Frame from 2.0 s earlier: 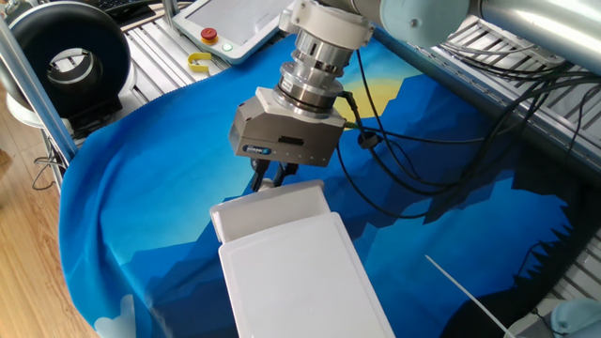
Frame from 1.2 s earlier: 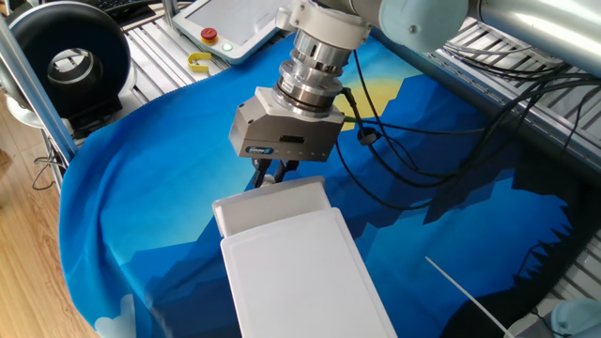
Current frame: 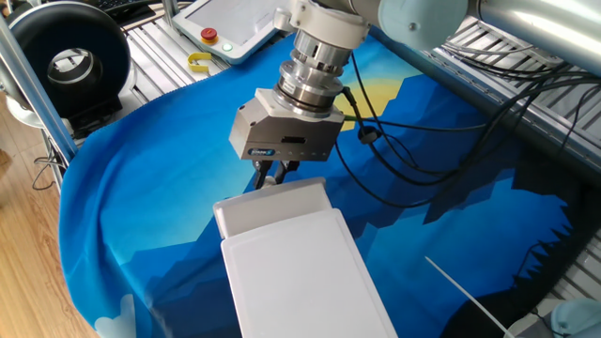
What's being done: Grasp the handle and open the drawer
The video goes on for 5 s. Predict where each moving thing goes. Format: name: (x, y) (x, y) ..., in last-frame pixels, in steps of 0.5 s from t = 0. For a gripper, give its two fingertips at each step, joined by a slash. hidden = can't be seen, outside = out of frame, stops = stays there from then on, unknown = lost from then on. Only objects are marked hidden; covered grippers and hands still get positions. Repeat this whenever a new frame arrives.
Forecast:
white plastic drawer with knob: (292, 251) (291, 250) (290, 248) (289, 246) (287, 241) (285, 235) (283, 232) (280, 227) (276, 221) (274, 217) (273, 216)
robot gripper: (257, 189)/(278, 184) (255, 188)/(275, 184) (253, 187)/(274, 182) (252, 184)/(273, 178) (250, 180)/(271, 174) (247, 174)/(268, 169) (244, 172)/(265, 167) (242, 168)/(262, 163) (239, 162)/(259, 157) (238, 158)/(257, 154) (236, 157)/(256, 152)

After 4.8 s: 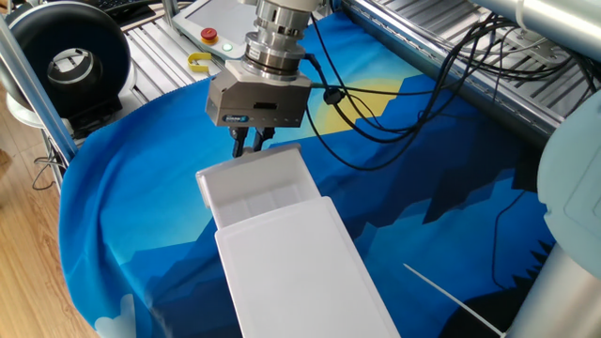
robot gripper: (237, 157)/(256, 152) (235, 157)/(255, 152) (235, 157)/(255, 151) (234, 157)/(254, 151) (232, 157)/(253, 151) (231, 158)/(251, 152) (229, 158)/(250, 152) (228, 158)/(249, 151) (227, 158)/(249, 151) (223, 158)/(249, 151) (223, 158)/(250, 151)

